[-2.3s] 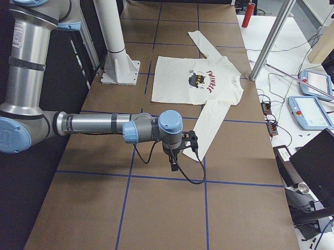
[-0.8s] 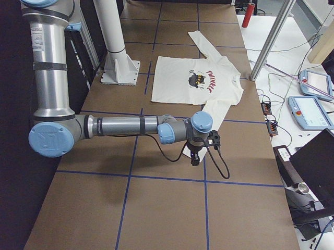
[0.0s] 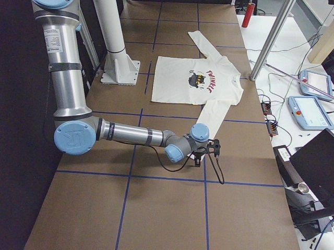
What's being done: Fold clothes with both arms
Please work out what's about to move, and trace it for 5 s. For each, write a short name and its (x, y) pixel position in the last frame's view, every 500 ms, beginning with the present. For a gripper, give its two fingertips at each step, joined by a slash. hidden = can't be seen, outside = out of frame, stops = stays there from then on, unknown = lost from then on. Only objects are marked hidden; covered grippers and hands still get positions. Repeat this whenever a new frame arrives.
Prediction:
cream long-sleeved shirt: (199, 86) (199, 86) (199, 86) (199, 85) (200, 83) (200, 81) stops
robot's left gripper: outside outside outside outside outside outside outside (192, 2)/(189, 5) (191, 18)/(189, 22) (196, 27)/(195, 31) (196, 31)/(195, 35)
robot's right gripper: (197, 152)/(197, 164) (200, 153)/(200, 163) (201, 155)/(201, 163) (200, 156)/(200, 156) (206, 116)/(206, 116) (206, 65)/(206, 65) (200, 50)/(199, 51) (199, 46)/(198, 50) (200, 39)/(195, 49) (194, 50)/(189, 61) (192, 52)/(187, 63)

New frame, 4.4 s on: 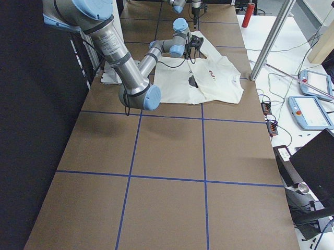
robot's left gripper: (195, 25)/(195, 30) (196, 31)/(196, 34) (196, 33)/(195, 35) (197, 33)/(197, 34) (200, 32)/(200, 33) (200, 49)/(200, 49) (195, 76)/(195, 77) (189, 89)/(190, 89) (193, 93)/(193, 93) (191, 89)/(195, 91) (191, 72)/(195, 74)
robot's right gripper: (195, 48)/(190, 59) (192, 52)/(187, 63) (192, 53)/(187, 64) (192, 53)/(187, 64) (191, 56)/(186, 67) (192, 72)/(187, 84) (194, 88)/(190, 101) (193, 92)/(190, 106) (192, 93)/(189, 107) (188, 91)/(184, 104) (176, 87)/(171, 99)

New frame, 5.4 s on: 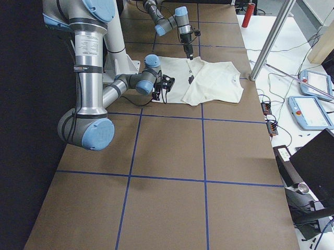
robot's left gripper: (188, 59)/(191, 61) (185, 55)/(188, 57) (185, 55)/(187, 56) (185, 55)/(187, 56) (185, 55)/(187, 56) (177, 51)/(180, 53) (164, 53)/(167, 57) (159, 55)/(162, 59) (158, 56)/(160, 59) (159, 57)/(159, 57) (154, 51)/(154, 51)
robot's right gripper: (164, 89)/(159, 100) (154, 95)/(149, 103) (154, 98)/(150, 106) (154, 99)/(150, 105) (153, 101)/(152, 101) (153, 96)/(153, 96) (153, 95)/(153, 95) (153, 95)/(153, 95) (153, 95)/(153, 95) (153, 95)/(153, 95) (145, 93)/(145, 93)

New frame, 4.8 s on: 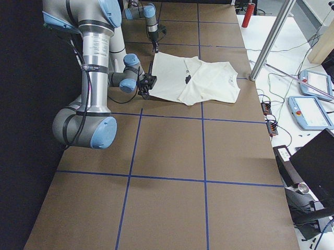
cream long-sleeved shirt: (194, 80) (193, 79) (192, 79) (194, 79) (198, 79) (200, 79) stops
robot's left gripper: (157, 54)/(157, 54) (148, 47)/(148, 47) (157, 46)/(157, 46) (185, 46)/(185, 46) (200, 50)/(200, 50) (207, 51)/(207, 51) (208, 51)/(208, 51) stops
robot's right gripper: (150, 94)/(149, 95) (139, 89)/(138, 89) (152, 83)/(152, 83) (179, 87)/(179, 87) (202, 91)/(202, 91) (213, 96)/(213, 96) (217, 99)/(217, 99) (218, 97)/(218, 99) (216, 89)/(214, 95) (194, 91)/(190, 98) (186, 92)/(181, 99)

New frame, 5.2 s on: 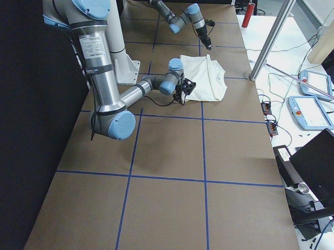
cream long-sleeved shirt: (202, 79) (202, 78) (201, 79) (185, 84) (170, 89) (164, 90) (163, 90) (163, 90) (163, 90) (163, 90) (171, 86)
robot's left gripper: (208, 50)/(210, 51) (208, 50)/(210, 51) (208, 49)/(210, 50) (209, 47)/(211, 48) (204, 48)/(206, 48) (185, 53)/(189, 54) (169, 60)/(173, 62) (168, 62)/(172, 64) (170, 64)/(173, 66) (172, 65)/(173, 66) (178, 61)/(179, 62)
robot's right gripper: (185, 93)/(180, 101) (184, 96)/(180, 101) (181, 97)/(181, 97) (161, 89)/(161, 90) (129, 83)/(127, 86) (143, 78)/(136, 87) (164, 79)/(156, 88) stops

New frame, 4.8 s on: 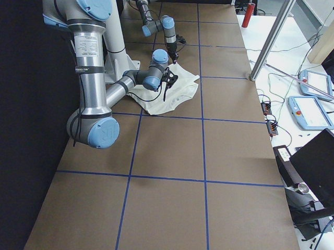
cream long-sleeved shirt: (164, 89) (182, 81) (194, 76) (198, 75) stops
robot's left gripper: (174, 64)/(174, 64) (194, 56)/(194, 56) (223, 56)/(223, 56) (215, 49)/(218, 50) (206, 42)/(208, 43) (205, 42)/(208, 42) stops
robot's right gripper: (165, 81)/(157, 90) (165, 80)/(157, 90) (166, 77)/(158, 87) (173, 74)/(166, 84) (176, 74)/(172, 83) (175, 74)/(175, 82) (174, 76)/(175, 84) (173, 78)/(175, 85) (172, 84)/(174, 91) (169, 87)/(173, 93) (168, 80)/(168, 88)

